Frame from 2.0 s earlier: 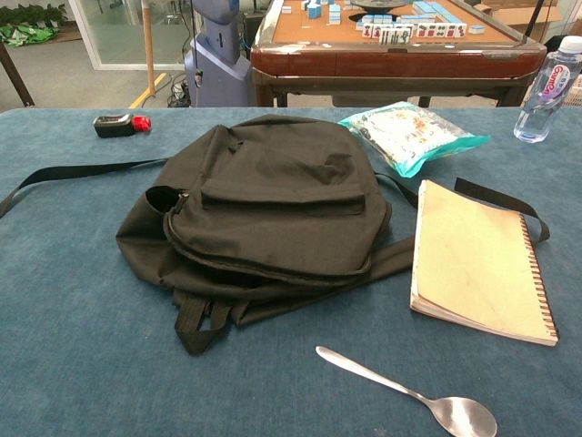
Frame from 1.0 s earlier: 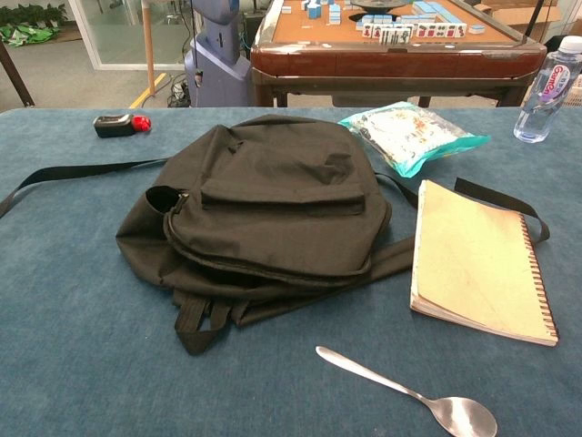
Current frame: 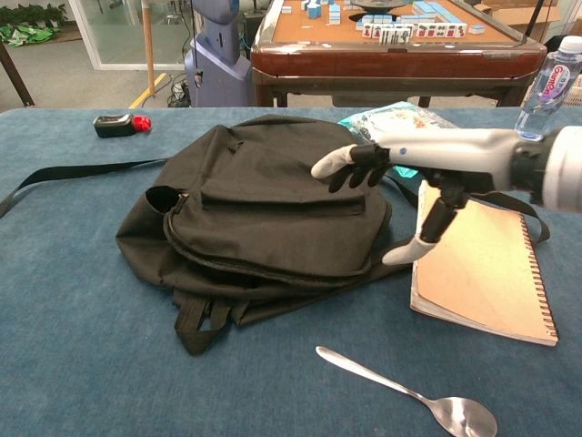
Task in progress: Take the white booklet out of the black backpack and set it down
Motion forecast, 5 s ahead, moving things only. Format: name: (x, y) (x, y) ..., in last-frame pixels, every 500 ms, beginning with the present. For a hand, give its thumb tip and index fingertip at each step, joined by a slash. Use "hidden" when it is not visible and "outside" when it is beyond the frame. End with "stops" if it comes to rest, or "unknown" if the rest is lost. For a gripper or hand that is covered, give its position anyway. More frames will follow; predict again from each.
black backpack: (262, 217) (262, 217) (261, 215) (259, 205) (260, 195) (264, 208) (270, 185) stops
white booklet with yellow spine: hidden hidden hidden (251, 205) (256, 198) (264, 202) stops
left robot hand: outside outside outside outside outside outside (75, 161)/(115, 74) (242, 200)/(283, 134) (273, 209)/(303, 157) (272, 224)/(302, 171) (249, 251)/(294, 186)
right robot hand: (385, 260)/(314, 174) (324, 289)/(260, 213) (306, 268)/(261, 206) (294, 200)/(280, 174) (306, 155)/(301, 131) (315, 143)/(315, 120) (343, 100)/(346, 82) (341, 106)/(344, 87) (341, 103)/(345, 86) (343, 103)/(348, 86) (347, 104)/(352, 87)

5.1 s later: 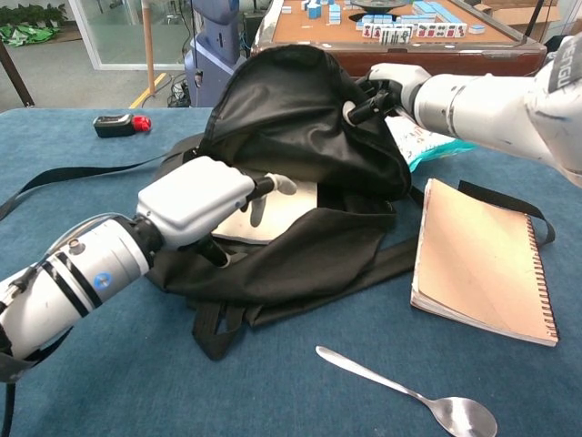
black backpack: (271, 186) (270, 187) (270, 187) (271, 187) (277, 178) (277, 177) (276, 173) (274, 175) (271, 190) (269, 204) (269, 204)
white booklet with yellow spine: (264, 200) (264, 200) (266, 198) (266, 198) (269, 189) (272, 179) (274, 158) (235, 118) (160, 73) (104, 47) (137, 90)
left robot hand: (244, 257)/(294, 190) (238, 230)/(276, 163) (242, 231)/(275, 173) (244, 246)/(285, 178) (244, 232)/(276, 173) (251, 190)/(269, 165) (253, 159)/(262, 145) (202, 93)/(207, 75) (156, 46)/(160, 25) outside outside
right robot hand: (348, 105)/(353, 87) (344, 106)/(349, 88) (344, 107)/(349, 89) (344, 108)/(349, 91) (346, 106)/(352, 89) (348, 105)/(353, 88) (351, 101)/(357, 84) (351, 104)/(357, 86) (332, 139)/(328, 109) (332, 166)/(310, 121) (400, 141)/(371, 92)

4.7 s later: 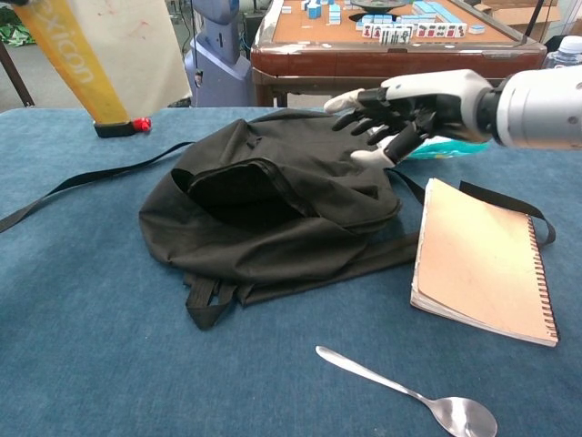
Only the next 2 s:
white booklet with yellow spine: (106, 49) (158, 117) (159, 166) (113, 200) (111, 232)
left robot hand: outside outside (97, 178)/(118, 107) (6, 168)/(27, 88) outside
right robot hand: (353, 156)/(326, 108) (431, 131)/(401, 81) (519, 103)/(492, 53) (580, 84)/(561, 35) outside

